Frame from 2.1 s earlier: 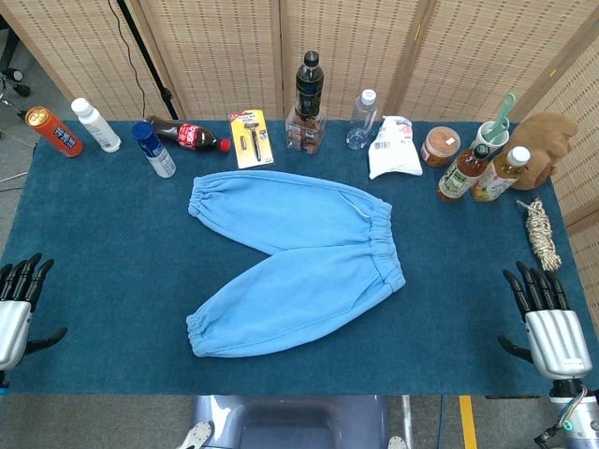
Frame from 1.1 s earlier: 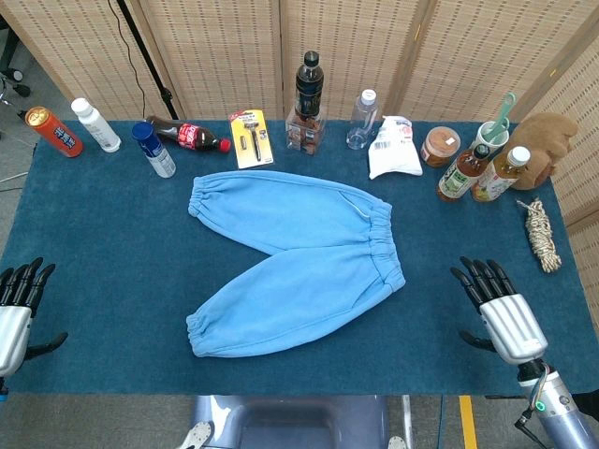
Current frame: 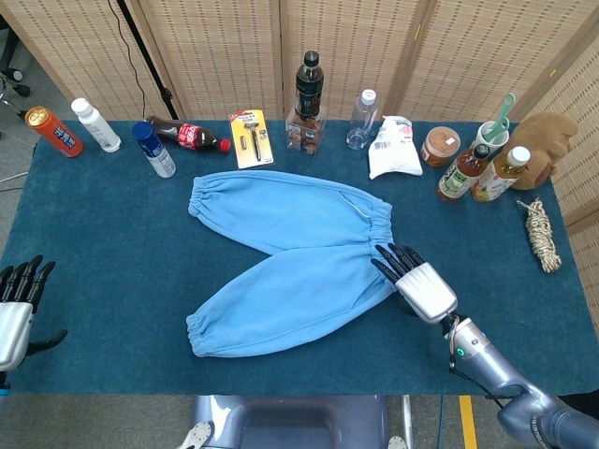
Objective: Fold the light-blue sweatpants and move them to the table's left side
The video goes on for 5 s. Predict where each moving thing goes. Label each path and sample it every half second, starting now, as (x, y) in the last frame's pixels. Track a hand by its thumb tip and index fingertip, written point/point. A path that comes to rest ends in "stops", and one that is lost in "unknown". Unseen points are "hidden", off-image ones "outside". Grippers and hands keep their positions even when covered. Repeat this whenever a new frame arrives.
light-blue sweatpants: (296, 258) (296, 258) (296, 258) (296, 258) (296, 258) (296, 257) (296, 257) (296, 253) (297, 245) (298, 236) (296, 227)
left robot hand: (66, 331)/(54, 262) (67, 329)/(55, 261) (71, 331)/(60, 262) (97, 336)/(98, 268) (174, 368)/(208, 314) (194, 363)/(228, 313) (207, 359)/(242, 315) (219, 346)/(238, 323) (221, 315)/(229, 303) (223, 281)/(229, 269) (226, 249)/(232, 238)
right robot hand: (402, 306)/(372, 260) (391, 300)/(369, 271) (384, 296)/(372, 279) (380, 294)/(368, 278) (382, 291)/(370, 275) (386, 289)/(375, 274) (387, 288)/(377, 274) (388, 288)/(378, 274) (384, 281)/(378, 266) (381, 262)/(379, 246) (379, 238)/(380, 222)

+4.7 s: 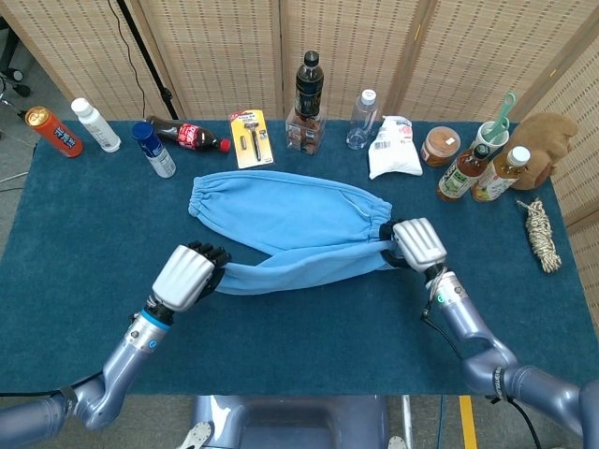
light-blue sweatpants: (298, 232) (295, 224) (294, 218) (294, 213) stops
left robot hand: (225, 269)/(230, 257) (227, 236)/(234, 224) (226, 214)/(232, 203) (224, 195)/(230, 182) (218, 190)/(227, 163) (214, 191)/(224, 147) (209, 215)/(219, 154) (175, 239)/(185, 176) (123, 271)/(119, 202) (100, 282)/(87, 211) (95, 280)/(79, 209)
right robot hand: (381, 252)/(381, 236) (377, 229)/(379, 213) (374, 216)/(377, 200) (373, 205)/(377, 188) (373, 204)/(375, 174) (373, 205)/(375, 161) (381, 216)/(383, 156) (409, 242)/(398, 175) (409, 264)/(388, 208) (394, 257)/(369, 206) (385, 246)/(360, 205)

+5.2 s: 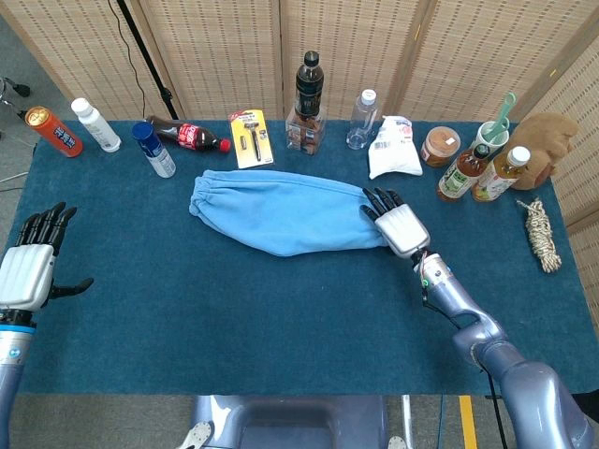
light-blue sweatpants: (293, 211) (293, 211) (303, 210) (317, 210) (295, 210) (284, 209) (280, 205) stops
left robot hand: (93, 279)/(76, 208) (92, 278)/(74, 207) (95, 282)/(79, 210) (96, 283)/(81, 211) (95, 283)/(79, 211) (92, 280)/(74, 209) (88, 278)/(69, 207) (88, 277)/(70, 207) (91, 278)/(74, 208) (93, 279)/(77, 209) (100, 282)/(89, 210)
right robot hand: (384, 242)/(361, 207) (379, 230)/(368, 215) (397, 227)/(383, 209) (408, 225)/(394, 205) (344, 215)/(331, 197) (289, 215)/(277, 199) (273, 210)/(262, 195) (261, 208)/(244, 176) (272, 193)/(256, 151) (277, 202)/(266, 144) (297, 183)/(284, 121)

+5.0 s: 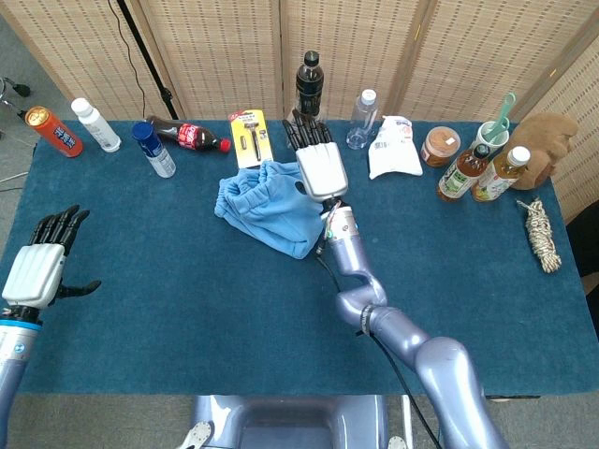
light-blue sweatpants: (278, 205) (278, 205) (278, 205) (278, 205) (278, 205) (278, 205) (278, 205) (278, 206) (278, 206) (274, 206) (254, 201)
left robot hand: (100, 282)/(89, 210) (108, 290)/(100, 219) (111, 297)/(103, 228) (108, 302)/(99, 234) (138, 287)/(147, 225) (220, 254)/(254, 209) (261, 232)/(289, 200) (272, 224)/(296, 198) (276, 222)/(298, 201) (275, 219)/(289, 208) (256, 212)/(270, 198)
right robot hand: (297, 183)/(284, 121) (364, 222)/(354, 158) (466, 286)/(467, 220) (501, 317)/(513, 250) (508, 315)/(524, 247) (512, 311)/(530, 244) (514, 307)/(533, 242) (513, 305)/(534, 240) (512, 304)/(533, 239) (510, 305)/(530, 239) (507, 306)/(528, 240)

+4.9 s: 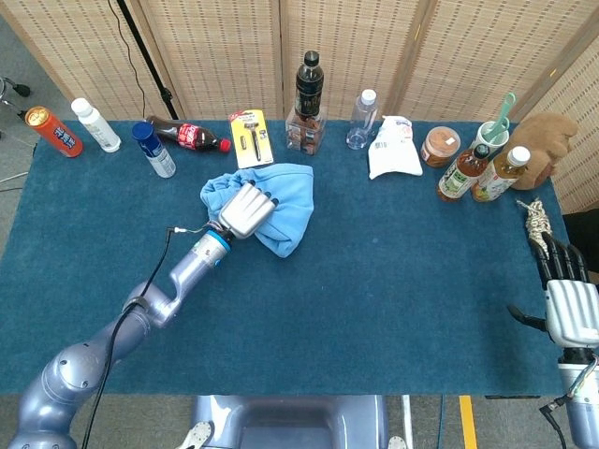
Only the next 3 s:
light-blue sweatpants: (262, 204) (223, 190) (144, 186) (67, 190) (95, 210) (126, 220) (126, 220)
left robot hand: (263, 214)/(277, 201) (226, 202)/(240, 186) (144, 204)/(158, 185) (75, 203)/(86, 183) (98, 232)/(108, 195) (129, 242)/(112, 180) (77, 290)/(33, 225)
right robot hand: (508, 306)/(530, 239) (504, 309)/(523, 241) (495, 314)/(512, 246) (486, 319)/(498, 252) (490, 318)/(504, 250) (490, 318)/(507, 250) (498, 318)/(516, 250)

